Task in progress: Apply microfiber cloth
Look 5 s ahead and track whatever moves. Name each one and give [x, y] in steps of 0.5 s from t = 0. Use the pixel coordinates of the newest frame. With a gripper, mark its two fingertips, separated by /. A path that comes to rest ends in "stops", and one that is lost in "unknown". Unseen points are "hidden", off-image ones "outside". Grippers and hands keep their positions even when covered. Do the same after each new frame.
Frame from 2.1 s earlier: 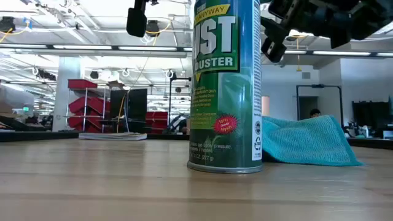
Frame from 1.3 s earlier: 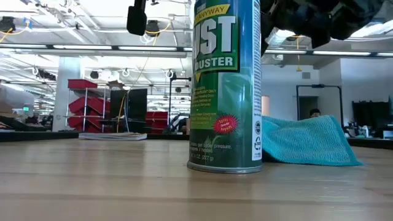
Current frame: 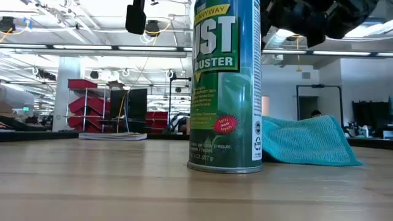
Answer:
glossy dark tablet screen: hidden hidden hidden hidden hidden hidden hidden hidden hidden [265, 14] [273, 22]
left gripper: [134, 29]/[137, 24] [134, 30]/[138, 25] [132, 30]/[181, 15] [130, 32]/[197, 11] [141, 29]/[194, 10] [159, 23]/[189, 6] [177, 17]/[184, 2] [177, 18]/[178, 6] [172, 5]/[171, 0] [158, 0]/[158, 0] outside
right gripper: [247, 47]/[233, 18] [235, 36]/[228, 18] [233, 32]/[228, 18] [232, 30]/[230, 18] [232, 27]/[230, 18] [233, 25]/[231, 18] [233, 24]/[232, 18] [236, 20]/[236, 16] [246, 15]/[246, 12] [262, 15]/[262, 12] [274, 25]/[275, 22]

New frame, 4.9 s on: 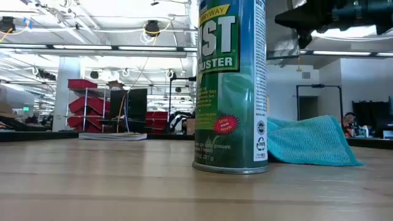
glossy dark tablet screen: [274, 18] [271, 37] [271, 45] [275, 43] [276, 47] [270, 52] [270, 51] [270, 52] [266, 52] stops
right gripper: [274, 21]/[275, 18] [274, 42]/[275, 39] [272, 49]/[273, 46] [278, 46]/[279, 43] [279, 51]/[280, 48] [270, 56]/[271, 53] [270, 54]/[270, 51] [270, 55]/[271, 52] [265, 56]/[266, 53] [262, 56]/[262, 53] [262, 56]/[262, 53]

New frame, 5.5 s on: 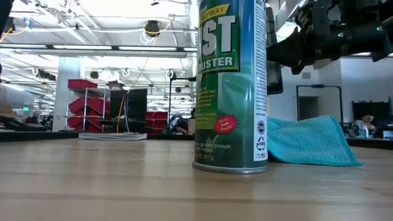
green and blue duster can: [232, 79] [236, 78] [239, 78] [238, 79] [238, 79] [238, 79] [242, 77] [237, 77] [230, 78] [227, 79] [227, 79]
glossy dark tablet screen: [263, 52] [268, 47] [270, 44] [270, 44] [270, 43] [272, 47] stops
right gripper: [262, 56]/[262, 53] [266, 52]/[267, 48] [269, 49]/[270, 46] [268, 49]/[268, 46] [267, 48]/[268, 45] [268, 51]/[268, 48] [269, 52]/[270, 48] [268, 52]/[269, 48] [267, 51]/[268, 48] [266, 51]/[267, 48] [270, 50]/[270, 47]

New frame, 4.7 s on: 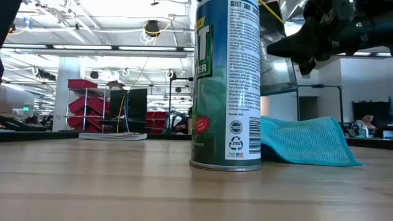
green and blue duster can: [227, 79] [227, 79] [230, 79] [242, 79] [253, 79] [259, 79] [264, 79] stops
teal microfiber cloth: [301, 141] [301, 141] [301, 141] [301, 141] [301, 141] [306, 141] [309, 136] [306, 122] [296, 86] [291, 59] [289, 35]
glossy dark tablet screen: [269, 48] [271, 47] [275, 49] [277, 49] [280, 49] [281, 49] [282, 49] [282, 49] [281, 43] [281, 41] [281, 40]
left gripper: outside [211, 33]/[224, 26] [208, 56]/[228, 48] [220, 76]/[245, 68] [232, 104]/[258, 95] [243, 132]/[264, 126] [258, 139]/[263, 136] [264, 98]/[269, 96] [267, 63]/[271, 61] [267, 44]/[271, 41] [267, 28]/[271, 25]
right gripper: [266, 51]/[267, 48] [272, 50]/[273, 47] [278, 51]/[278, 48] [279, 53]/[279, 50] [281, 53]/[281, 50] [282, 53]/[282, 50] [283, 53]/[284, 50] [283, 53]/[284, 50] [283, 46]/[283, 43] [283, 44]/[284, 40] [284, 43]/[285, 40]

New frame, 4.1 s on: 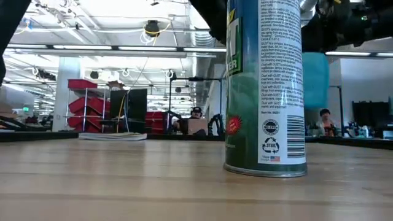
teal microfiber cloth: [294, 79] [291, 54] [288, 30] [286, 6] [289, 3] [292, 3] [290, 1] [290, 3] [294, 20] [288, 44] [267, 86]
left gripper: [267, 56]/[271, 54] [267, 41]/[271, 38] [267, 25]/[271, 22] [267, 9]/[270, 6] [268, 7]/[272, 4] [271, 8]/[274, 5] [270, 6]/[273, 3] [270, 7]/[273, 4] [269, 26]/[272, 23] [263, 50]/[266, 47] [247, 80]/[250, 77]

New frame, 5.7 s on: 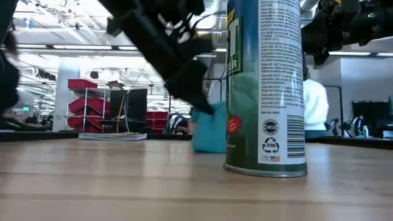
teal microfiber cloth: [228, 128] [207, 140] [194, 141] [181, 141] [168, 142] stops
glossy dark tablet screen: [282, 40] [282, 41] [284, 40] [286, 39] [287, 38] [301, 35] [306, 41] [309, 38] [314, 39] [318, 46] [319, 49]
left gripper: [212, 115]/[214, 112] [175, 142]/[179, 138] [177, 104]/[179, 95] [180, 65]/[179, 53] [182, 27]/[179, 10] [155, 33]/[149, 19] [139, 50]/[133, 38] [139, 56]/[130, 44] [136, 64]/[128, 56] [126, 76]/[115, 68] [120, 76]/[109, 69]
right gripper: [286, 44]/[287, 41] [286, 44]/[287, 41] [288, 43]/[288, 40] [289, 42]/[290, 39] [291, 41]/[292, 37] [303, 36]/[304, 33] [307, 43]/[308, 40] [312, 39]/[313, 36] [318, 41]/[319, 37] [323, 48]/[323, 45] [323, 51]/[324, 48]

